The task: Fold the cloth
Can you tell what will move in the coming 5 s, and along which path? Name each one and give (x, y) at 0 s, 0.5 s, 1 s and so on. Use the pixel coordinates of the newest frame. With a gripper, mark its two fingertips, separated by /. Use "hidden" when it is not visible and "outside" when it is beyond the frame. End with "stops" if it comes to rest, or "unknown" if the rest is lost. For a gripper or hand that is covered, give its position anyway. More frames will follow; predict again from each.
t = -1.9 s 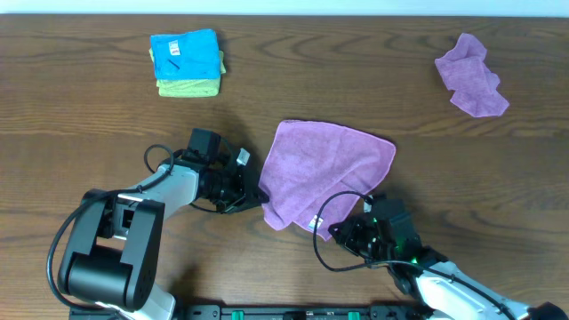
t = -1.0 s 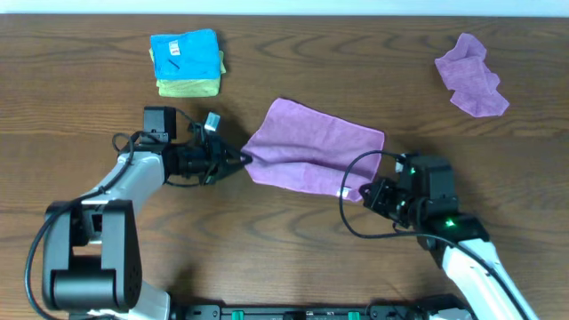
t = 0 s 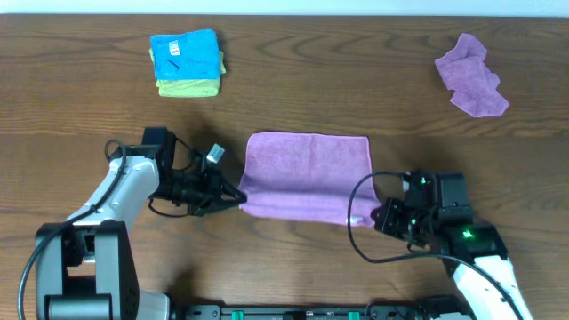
purple cloth: (309, 177) (308, 167) (308, 157) (306, 153) (302, 152) (302, 152) (302, 152) (302, 152) (302, 152) (302, 152) (300, 147)
robot's left gripper: (246, 197)/(246, 196) (251, 150)/(251, 150) (255, 134)/(255, 134) (256, 130)/(256, 130) (247, 128)/(251, 125) (244, 121)/(252, 116) (236, 108)/(237, 108) (261, 136)/(261, 135) (261, 136)/(261, 136) (262, 150)/(263, 150) (262, 152)/(262, 151)
robot's right gripper: (374, 213)/(374, 213) (372, 176)/(372, 176) (371, 160)/(371, 160) (369, 153)/(369, 153) (369, 150)/(383, 155) (375, 145)/(392, 151) (382, 152)/(403, 163) (366, 156)/(382, 173) (357, 154)/(369, 173) (349, 147)/(356, 160) (348, 136)/(348, 136)

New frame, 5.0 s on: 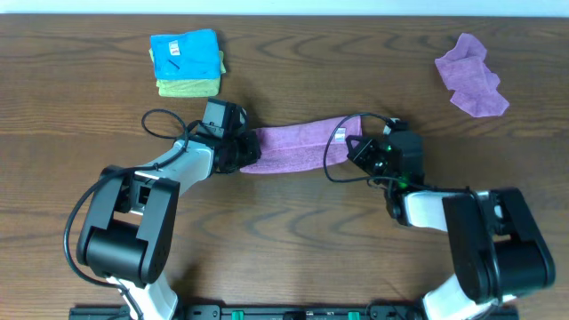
purple cloth: (300, 147) (288, 144) (273, 145) (265, 148) stops
robot's left gripper: (262, 152)/(262, 151) (264, 141)/(264, 141) (263, 141)/(264, 141) (256, 145)/(257, 145) (229, 130)/(229, 130) (221, 136)/(222, 135) (201, 136)/(201, 136) (175, 137)/(209, 125) (188, 140)/(219, 126) (208, 145)/(234, 131) (225, 160)/(250, 146)
robot's right gripper: (348, 136)/(348, 136) (319, 125)/(319, 125) (284, 118)/(284, 118) (267, 137)/(267, 137) (266, 137)/(266, 137) (247, 143)/(247, 143) (232, 154)/(245, 148) (235, 147)/(265, 135) (318, 138)/(354, 131) (364, 199)/(404, 190) (373, 228)/(413, 224)

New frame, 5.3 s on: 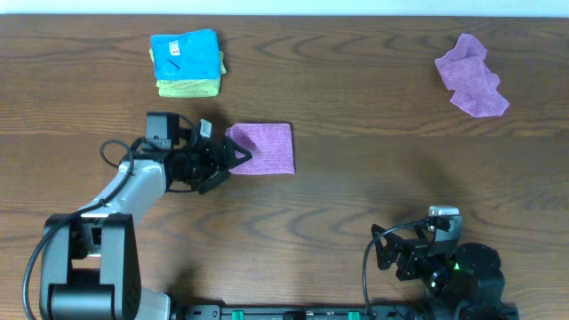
purple cloth: (260, 148) (260, 148) (261, 145) (263, 130) (258, 100) (236, 61) (216, 36) (203, 24) (201, 33) (199, 43) (194, 44)
robot's left gripper: (231, 173)/(252, 155) (241, 181)/(261, 161) (241, 169)/(259, 153) (253, 155)/(254, 154) (257, 97)/(258, 97) (216, 17)/(217, 17) (196, 10)/(196, 9) (197, 11)/(197, 10) (204, 33)/(205, 33) (191, 49)/(192, 49) (180, 51)/(184, 49)

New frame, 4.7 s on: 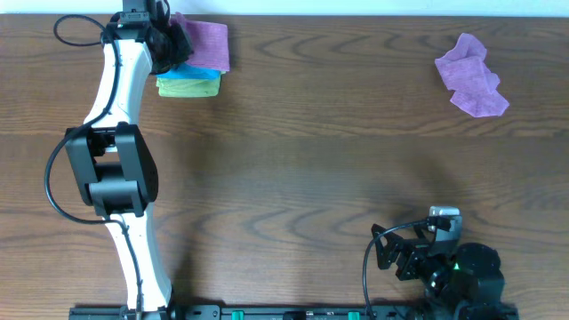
robot's left gripper: (187, 50)/(188, 50) (176, 52)/(184, 49) (166, 54)/(183, 49) (153, 60)/(171, 54) (142, 62)/(163, 54) (126, 43)/(149, 34) (162, 2)/(163, 2) (182, 28)/(183, 28) (189, 49)/(190, 49) (180, 48)/(198, 43) (147, 17)/(188, 10)

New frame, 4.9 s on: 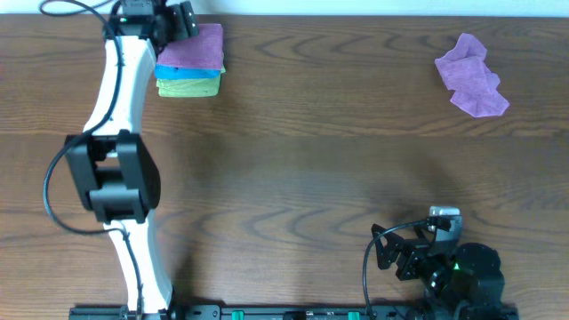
robot's left gripper: (152, 23)/(191, 15) outside (130, 19)/(176, 12) (138, 63)/(184, 58) (131, 107)/(180, 104) (133, 195)/(181, 192) (142, 218)/(186, 215) (138, 229)/(182, 224) stops

